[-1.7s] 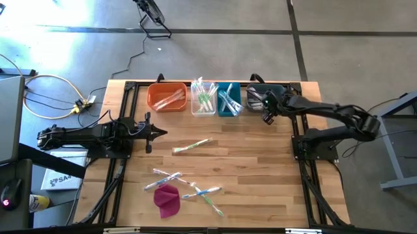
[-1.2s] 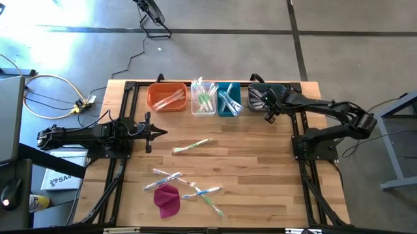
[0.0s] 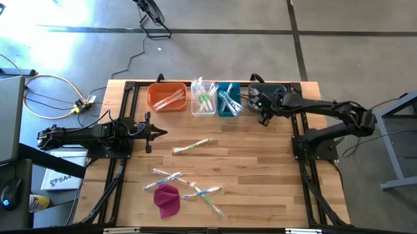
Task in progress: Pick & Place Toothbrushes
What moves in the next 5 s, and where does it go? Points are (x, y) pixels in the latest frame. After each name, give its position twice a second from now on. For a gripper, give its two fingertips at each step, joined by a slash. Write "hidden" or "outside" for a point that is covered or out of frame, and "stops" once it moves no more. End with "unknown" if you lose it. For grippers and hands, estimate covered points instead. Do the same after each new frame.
robot's left gripper: (167, 133)/(167, 133) (167, 133)/(167, 133) (167, 133)/(167, 133) (167, 133)/(167, 133) (167, 133)/(167, 133) (167, 133)/(167, 133) (167, 133)/(167, 133) (169, 131)/(169, 132) (174, 130)/(174, 130) (183, 141)/(183, 141) (183, 145)/(183, 145)
robot's right gripper: (266, 109)/(269, 105) (241, 124)/(243, 121) (229, 135)/(230, 131) (228, 136)/(228, 133) (233, 128)/(233, 128) (248, 125)/(248, 125) (254, 123)/(254, 123) (254, 124)/(254, 124) (254, 125)/(254, 125) (252, 126)/(252, 126) (251, 127)/(251, 127)

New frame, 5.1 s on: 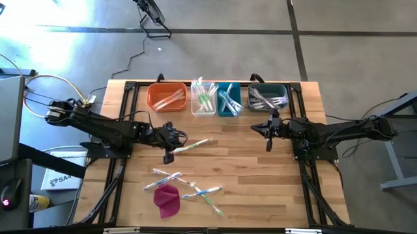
green wrapped toothbrush: (192, 146) (192, 146) (192, 146) (192, 146) (192, 146) (194, 145) (196, 139) (201, 116) (204, 99) (204, 94) (203, 93)
robot's left gripper: (183, 145)/(183, 145) (183, 144)/(184, 149) (185, 145)/(186, 150) (184, 146)/(185, 151) (183, 147)/(185, 152) (184, 149)/(184, 150) (187, 147)/(187, 147) (191, 129)/(191, 129) (195, 108)/(195, 108) (202, 102)/(202, 102) (201, 101)/(201, 101)

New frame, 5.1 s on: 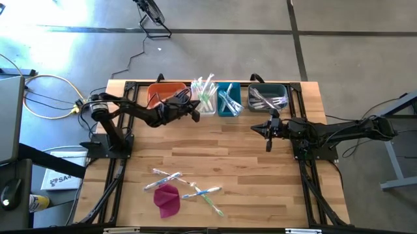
robot's left gripper: (200, 102)/(200, 102) (200, 103)/(200, 103) (199, 103)/(201, 104) (199, 101)/(202, 103) (204, 107)/(206, 111) (194, 125)/(195, 129) (189, 148)/(190, 153) (182, 161)/(182, 162) (177, 171)/(177, 171) (176, 175)/(176, 175) (176, 170)/(176, 175)

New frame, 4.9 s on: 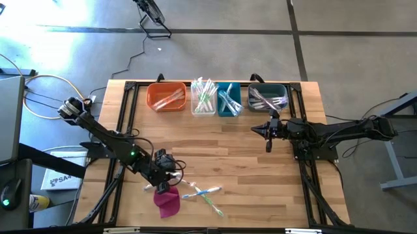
blue wrapped toothbrush: (162, 181) (162, 181) (162, 181) (162, 181) (162, 181) (163, 182) (163, 182) (163, 180) (168, 165) (180, 143) (195, 118)
robot's left gripper: (175, 172)/(176, 177) (173, 167)/(174, 174) (173, 168)/(175, 175) (174, 169)/(175, 175) (176, 173)/(177, 180) (176, 174)/(177, 178) (176, 175)/(177, 177) (176, 175)/(176, 177) (181, 162)/(181, 164) (193, 137)/(193, 139) (201, 110)/(202, 112)

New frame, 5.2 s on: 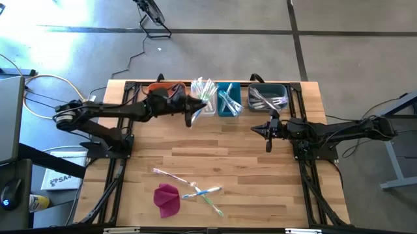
blue wrapped toothbrush: (201, 108) (213, 99) (225, 93) stops
robot's left gripper: (205, 103)/(206, 105) (219, 87)/(220, 89) (231, 79)/(232, 80) (230, 79)/(231, 80) (227, 81)/(229, 82) (225, 81)/(230, 84) (226, 81)/(231, 85) (228, 84)/(233, 89) (231, 86)/(235, 91) (237, 98)/(238, 100) (215, 110)/(215, 111)

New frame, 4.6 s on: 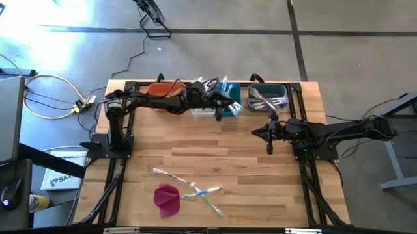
robot's left gripper: (235, 100)/(235, 101) (210, 115)/(210, 116) (194, 139)/(194, 139) (188, 161)/(187, 161) (184, 161)/(184, 161) (180, 160)/(180, 161) (172, 159)/(172, 159) (169, 161)/(169, 161) (168, 164)/(168, 165) (167, 163)/(167, 168) (165, 163)/(164, 172)

